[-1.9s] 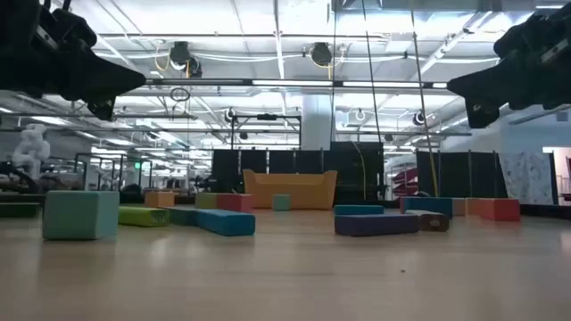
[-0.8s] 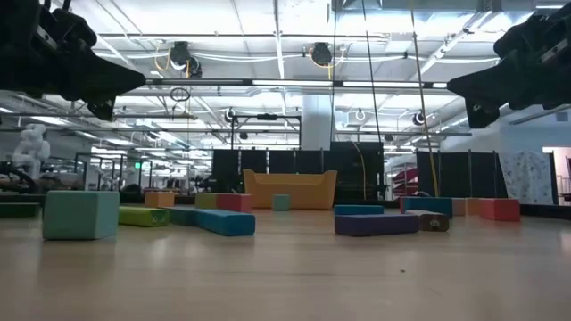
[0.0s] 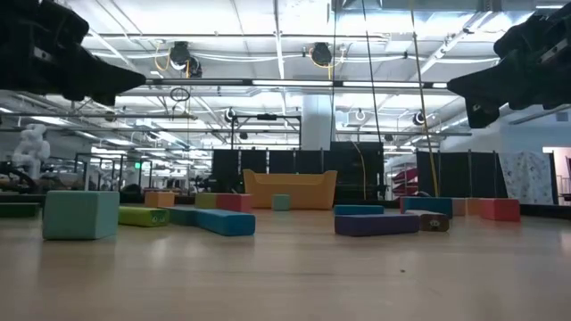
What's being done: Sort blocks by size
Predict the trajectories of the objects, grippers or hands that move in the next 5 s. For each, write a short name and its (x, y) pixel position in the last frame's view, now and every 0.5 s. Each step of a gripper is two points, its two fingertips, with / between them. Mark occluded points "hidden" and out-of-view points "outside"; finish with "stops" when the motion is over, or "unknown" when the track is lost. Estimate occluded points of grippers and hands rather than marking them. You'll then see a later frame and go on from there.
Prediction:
robot's left gripper: (143, 81)/(141, 80) (149, 77)/(148, 76) (150, 72)/(149, 71) (153, 80)/(152, 74) (154, 86)/(155, 79) (153, 100)/(155, 93) (152, 101)/(155, 94) (154, 106)/(156, 102) (152, 111)/(157, 109) (153, 109)/(158, 106) (154, 102)/(159, 97)
robot's right gripper: (448, 86)/(448, 86) (434, 93)/(433, 95) (421, 88)/(421, 97) (408, 100)/(413, 108) (414, 110)/(423, 112) (421, 161)/(427, 160) (422, 166)/(429, 164) (449, 163)/(452, 161) (488, 174)/(494, 171) (485, 187)/(498, 180) (473, 189)/(487, 182)

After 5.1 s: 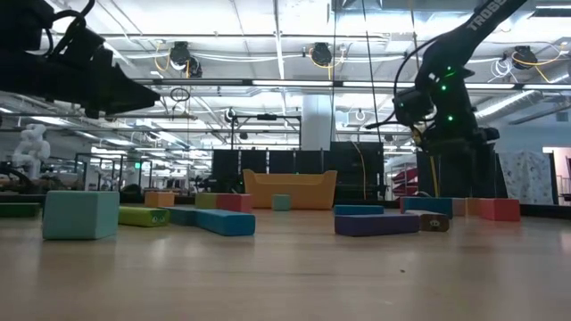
small orange cube: (474, 206) (474, 206) (474, 206) hidden hidden (433, 169) (389, 154) (332, 146) (299, 159) hidden hidden
robot's right gripper: (472, 189)/(484, 182) (480, 203)/(484, 196) (480, 216)/(484, 208) (482, 209)/(485, 204) (484, 207)/(487, 204) (455, 187)/(460, 184) (380, 150)/(386, 150) (329, 136)/(335, 138) (290, 154)/(296, 156) (288, 185)/(294, 187) (292, 193)/(299, 194)

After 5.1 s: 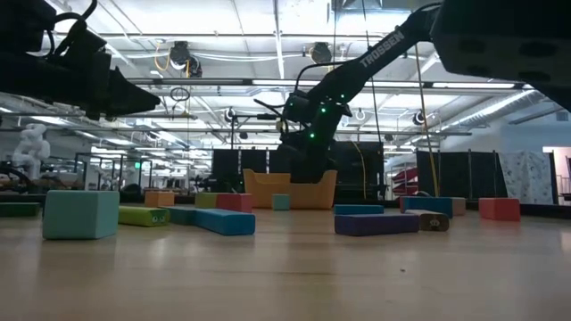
robot's right gripper: (291, 193)/(300, 194) (293, 181)/(303, 183) (327, 156)/(335, 158) (398, 149)/(401, 148) (442, 170)/(442, 167) (477, 180)/(481, 170) (483, 184)/(492, 176) (494, 200)/(504, 192) (488, 205)/(499, 197) (498, 202)/(510, 195) (484, 200)/(494, 195)

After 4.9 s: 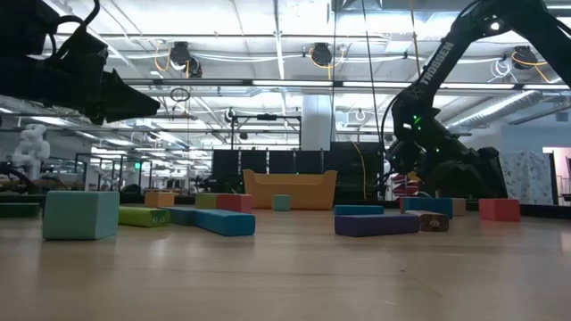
small red cube: hidden (478, 206) (478, 206) (478, 206) (476, 206) (470, 205) (461, 198) (443, 175) (399, 163) (333, 160) (292, 167)
robot's right gripper: (496, 202)/(507, 196) (437, 187)/(447, 184) (468, 187)/(479, 182) (483, 198)/(496, 192) (476, 203)/(490, 196) (460, 208)/(475, 204) (463, 205)/(470, 203) (446, 174)/(455, 173) (393, 161)/(402, 162) (326, 155)/(333, 157) (285, 167)/(292, 169)

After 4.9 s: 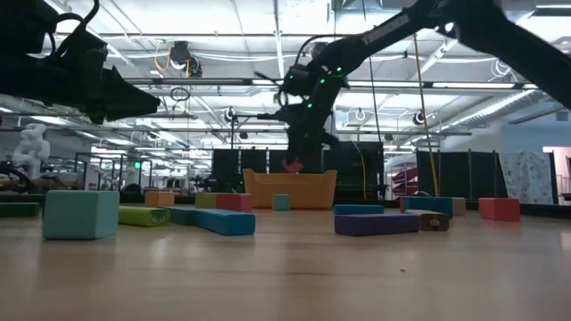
small red cube: (293, 166) (285, 177) hidden hidden hidden hidden hidden hidden hidden hidden hidden
robot's left gripper: (156, 110)/(159, 103) (156, 110)/(159, 104) (155, 112)/(158, 107) (137, 119)/(149, 112) (144, 119)/(157, 114) (177, 122)/(187, 120) (198, 134)/(210, 131) (206, 169)/(224, 165) (206, 191)/(226, 190) (205, 201)/(225, 202) (218, 200)/(229, 200)
robot's right gripper: (289, 163)/(295, 166) (279, 178)/(286, 180) (278, 183)/(288, 184) (265, 163)/(273, 164) (268, 137)/(274, 138) (277, 124)/(282, 128) (295, 90)/(299, 96) (329, 96)/(333, 105) (332, 103)/(336, 113) (331, 103)/(335, 111) (330, 134)/(331, 136)

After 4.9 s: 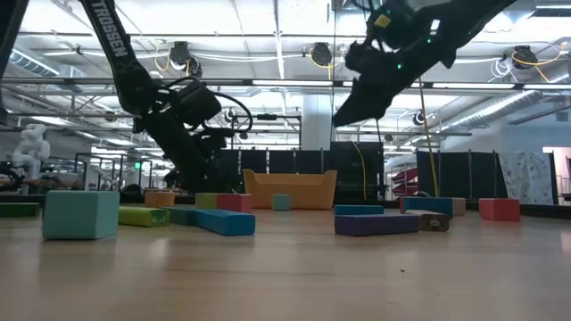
small orange cube: hidden (233, 186) (241, 167) (254, 133) (265, 106) (267, 105) (268, 107) (279, 119) (293, 133) (289, 168) hidden
robot's left gripper: (217, 200)/(230, 200) (227, 198)/(234, 196) (246, 156)/(249, 146) (254, 139)/(256, 127) (271, 108)/(270, 93) (272, 110)/(272, 93) (273, 113)/(275, 97) (270, 103)/(271, 83) (264, 113)/(270, 94) (246, 135)/(257, 127) (237, 147)/(248, 143)
robot's right gripper: (331, 123)/(333, 126) (309, 153)/(310, 153) (284, 118)/(282, 114) (278, 105)/(275, 96) (266, 108)/(264, 97) (264, 104)/(261, 95) (267, 109)/(267, 104) (268, 111)/(270, 109) (285, 128)/(289, 130) (282, 165)/(288, 167) (282, 183)/(290, 184)

